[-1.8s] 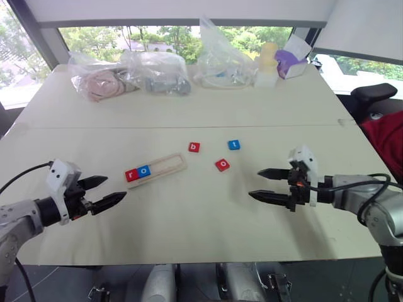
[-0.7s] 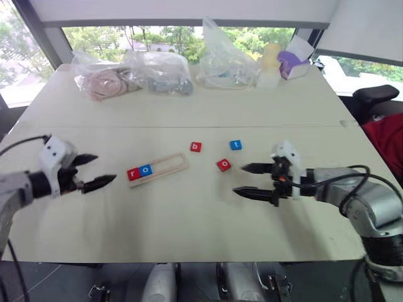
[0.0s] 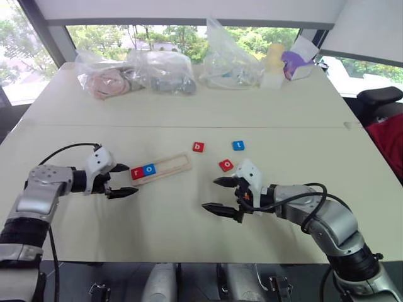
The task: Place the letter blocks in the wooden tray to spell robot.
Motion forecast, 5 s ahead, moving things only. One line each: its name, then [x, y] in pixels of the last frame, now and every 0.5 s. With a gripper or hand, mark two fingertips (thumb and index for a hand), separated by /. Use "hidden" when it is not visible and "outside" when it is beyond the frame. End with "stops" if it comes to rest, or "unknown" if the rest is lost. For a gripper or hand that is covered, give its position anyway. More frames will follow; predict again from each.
wooden tray: [161, 169] [165, 169] [182, 180] [187, 182] [185, 182] [182, 182] [179, 182] [179, 183] [181, 182] stops
red letter r block: [137, 173] [142, 172] [159, 177] [165, 178] [162, 179] [159, 180] [156, 181] [156, 181] [158, 180] stops
blue letter o block: [149, 170] [153, 169] [171, 177] [177, 179] [175, 179] [172, 179] [169, 180] [169, 180] [171, 180] stops
red letter b block: [198, 147] [199, 147] [198, 147] [198, 147] [196, 147] [192, 147] [189, 147] [186, 147] [228, 148] [260, 165] [261, 175]
blue letter t block: [238, 145] [239, 146] [237, 145] [238, 145] [235, 145] [232, 144] [228, 143] [228, 144] [230, 144] stops
left gripper: [130, 168]/[139, 189] [138, 166]/[145, 186] [157, 169]/[159, 191] [164, 170]/[164, 192] [155, 159]/[160, 180] [144, 144]/[154, 166] [133, 130]/[148, 152] [131, 134]/[148, 154] [159, 141]/[173, 163] [182, 152]/[193, 178] [182, 158]/[191, 184]
right gripper: [213, 181]/[201, 205] [217, 178]/[204, 200] [240, 163]/[223, 180] [249, 158]/[230, 173] [233, 152]/[216, 166] [212, 146]/[197, 158] [191, 139]/[178, 150] [188, 142]/[177, 149] [230, 145]/[221, 150] [261, 160]/[250, 164] [269, 158]/[251, 164]
human hand: outside outside outside outside outside outside outside outside outside [402, 142]/[401, 148] [401, 152]/[399, 157]

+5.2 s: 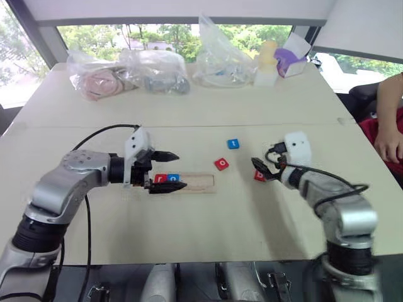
red letter b block: [260, 176] [259, 176] [241, 168] [217, 160] [193, 173] [185, 180] stops
left gripper: [180, 158]/[188, 184] [188, 174]/[189, 206] [165, 175]/[169, 204] [138, 175]/[145, 201] [129, 177]/[138, 203] [135, 176]/[144, 202] [137, 173]/[146, 199] [137, 171]/[147, 197] [137, 170]/[147, 196] [142, 165]/[151, 192] [147, 160]/[156, 186]
right gripper: [274, 150]/[251, 158] [271, 164]/[262, 186] [246, 160]/[240, 178] [218, 153]/[214, 165] [191, 166]/[190, 179] [183, 172]/[181, 185] [180, 171]/[179, 186] [181, 170]/[177, 190] [181, 168]/[176, 194] [191, 159]/[182, 182] [202, 145]/[189, 164]
human hand: [401, 158]/[398, 163] [392, 158]/[391, 162] [392, 159]/[391, 163] [392, 159]/[391, 163] [397, 161]/[395, 165] [393, 159]/[392, 163] [392, 157]/[391, 162] [392, 158]/[391, 162] [392, 159]/[391, 163] [394, 159]/[392, 164] [396, 160]/[394, 165]

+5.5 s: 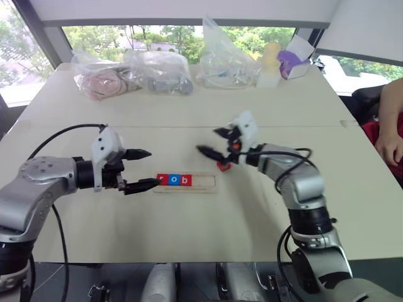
red letter o block: [224, 165] [221, 164] [225, 162] [253, 155] [253, 178] [252, 178] [252, 178] [252, 178] [231, 173] [205, 167] [195, 179]
left gripper: [152, 154]/[161, 181] [166, 160]/[175, 187] [165, 161]/[175, 188] [168, 162]/[177, 189] [180, 157]/[185, 186] [181, 162]/[185, 190] [178, 175]/[177, 208] [175, 177]/[176, 210] [162, 175]/[165, 206] [146, 173]/[151, 202] [150, 172]/[157, 200]
right gripper: [213, 130]/[196, 147] [226, 152]/[208, 162] [230, 157]/[219, 164] [256, 151]/[246, 157] [257, 174]/[246, 177] [269, 155]/[247, 162] [263, 164]/[257, 190] [249, 166]/[251, 191] [229, 166]/[229, 181] [204, 160]/[202, 174] [194, 172]/[191, 186]

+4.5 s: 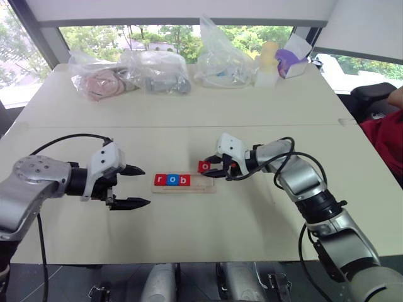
red letter o block: [205, 167] [195, 179] stops
blue letter t block: hidden [233, 144] [232, 144] [232, 144] [232, 144] [233, 144] [236, 144] [242, 158] [243, 171] stops
left gripper: [146, 173]/[151, 202] [150, 172]/[157, 200] [152, 172]/[160, 201] [159, 161]/[168, 188] [166, 149]/[176, 175] [169, 145]/[181, 171] [170, 147]/[182, 172] [179, 151]/[188, 178] [182, 154]/[190, 181] [177, 162]/[180, 192] [170, 170]/[169, 203]
right gripper: [204, 160]/[202, 174] [194, 172]/[191, 186] [195, 172]/[193, 186] [213, 158]/[206, 169] [231, 144]/[218, 153] [238, 139]/[227, 146] [239, 140]/[229, 145] [245, 153]/[235, 156] [252, 157]/[237, 162] [256, 152]/[241, 168] [245, 167]/[243, 188]

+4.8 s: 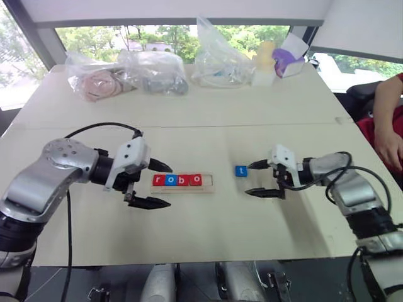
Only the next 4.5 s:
red letter r block: [159, 180] [159, 180] [161, 180] [160, 180] [159, 180] [158, 179] [157, 179] [157, 179] [158, 176] [159, 172]
blue letter t block: [241, 171] [239, 172] [224, 168] [212, 172] [209, 177] [206, 179] [205, 180] [205, 180] [205, 183] [203, 188]
left gripper: [173, 171]/[171, 204] [165, 168]/[166, 200] [154, 167]/[158, 197] [148, 168]/[154, 196] [148, 167]/[155, 194] stops
right gripper: [247, 167]/[244, 192] [242, 166]/[241, 183] [225, 162]/[224, 175] [214, 165]/[213, 179] [211, 170]/[209, 184] [207, 172]/[206, 187] [202, 168]/[201, 192] [212, 141]/[205, 165] [208, 150]/[202, 174] [208, 156]/[201, 180]

